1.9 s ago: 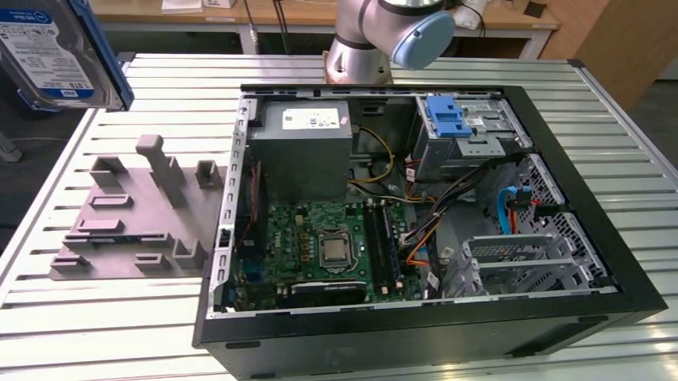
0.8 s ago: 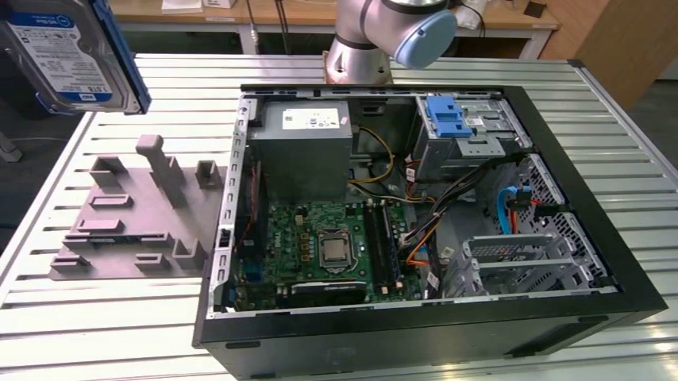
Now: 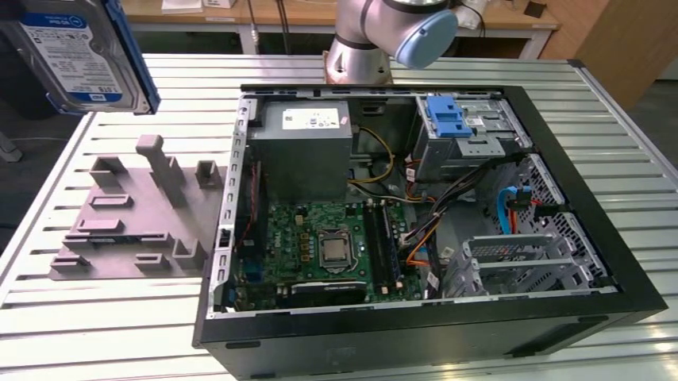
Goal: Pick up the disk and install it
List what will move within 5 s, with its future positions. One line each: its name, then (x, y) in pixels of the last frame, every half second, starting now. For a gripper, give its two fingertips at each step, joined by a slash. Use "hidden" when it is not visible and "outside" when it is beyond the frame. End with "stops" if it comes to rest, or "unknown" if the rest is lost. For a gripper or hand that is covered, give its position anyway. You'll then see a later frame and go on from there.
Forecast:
hard disk in blue caddy: (80, 51) (84, 51) (87, 51) (90, 52) (93, 52) (98, 52) (103, 52) (108, 52) (112, 52) stops
gripper: (33, 7)/(18, 21) (37, 7)/(21, 21) (37, 7)/(22, 21) (45, 8)/(30, 22) (48, 9)/(33, 23) (53, 10)/(39, 24) (60, 10)/(46, 24) (66, 10)/(53, 24) (68, 10)/(55, 24) stops

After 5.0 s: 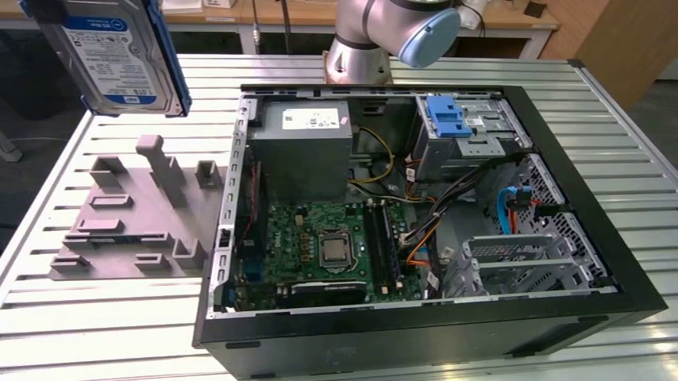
hard disk in blue caddy: (117, 52) (120, 52) (123, 52) (127, 52) (131, 52) (133, 52) (136, 52) (140, 52) (144, 52) (149, 52) (155, 52)
gripper: (73, 10)/(60, 24) (77, 10)/(64, 24) (82, 10)/(69, 24) (86, 10)/(73, 24) (89, 10)/(77, 25) (93, 10)/(80, 25) (96, 10)/(84, 25) (100, 11)/(88, 25) (104, 11)/(92, 25) (111, 11)/(99, 25) (116, 11)/(105, 25)

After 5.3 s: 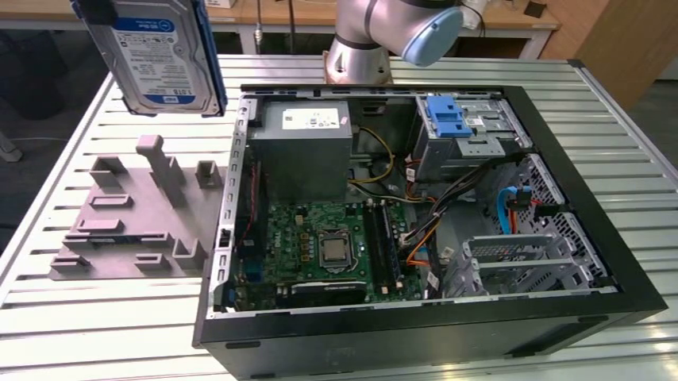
hard disk in blue caddy: (158, 52) (169, 52) (180, 52) (190, 52) (200, 52) (206, 52) (206, 52) (208, 53) (213, 53) (224, 54) (234, 57)
gripper: (121, 11)/(110, 25) (131, 12)/(121, 26) (144, 12)/(134, 26) (156, 13)/(147, 27) (168, 13)/(160, 27) (170, 13)/(162, 27) (171, 13)/(163, 27) (174, 13)/(166, 27) (181, 14)/(174, 28) (192, 16)/(185, 29) (201, 18)/(195, 32)

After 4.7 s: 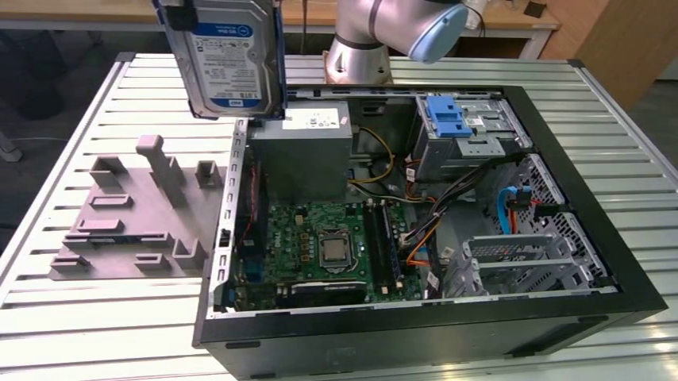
hard disk in blue caddy: (229, 55) (237, 58) (245, 60) (253, 61) (262, 62) (272, 64) (282, 65) (293, 66) (300, 67) (306, 68) (313, 70)
gripper: (196, 17)/(189, 31) (205, 20)/(198, 33) (213, 23)/(207, 36) (222, 24)/(216, 38) (231, 26)/(226, 39) (241, 27)/(236, 40) (252, 28)/(248, 42) (263, 30)/(260, 44) (274, 33)/(271, 46) (277, 34)/(274, 47) (280, 34)/(277, 48)

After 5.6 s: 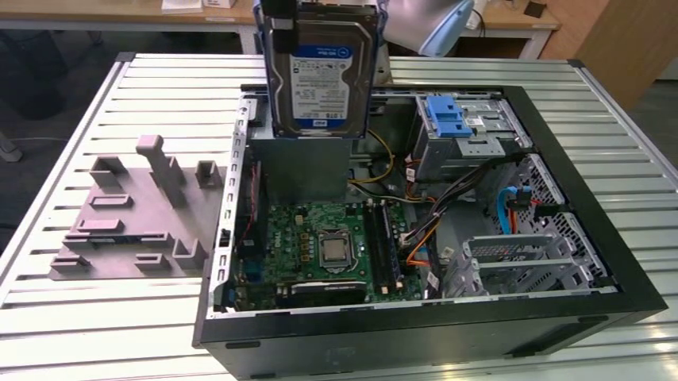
hard disk in blue caddy: (320, 71) (329, 76) (338, 80) (342, 78) (344, 77) (345, 77) (345, 77) (349, 77) (368, 78) (381, 78) (383, 79)
gripper: (291, 39)/(289, 53) (298, 44)/(297, 59) (307, 48)/(307, 63) (313, 48)/(312, 63) (314, 46)/(314, 61) (314, 46)/(314, 61) (314, 46)/(314, 61) (317, 46)/(316, 61) (338, 46)/(339, 62) (350, 47)/(351, 62) (352, 47)/(353, 62)

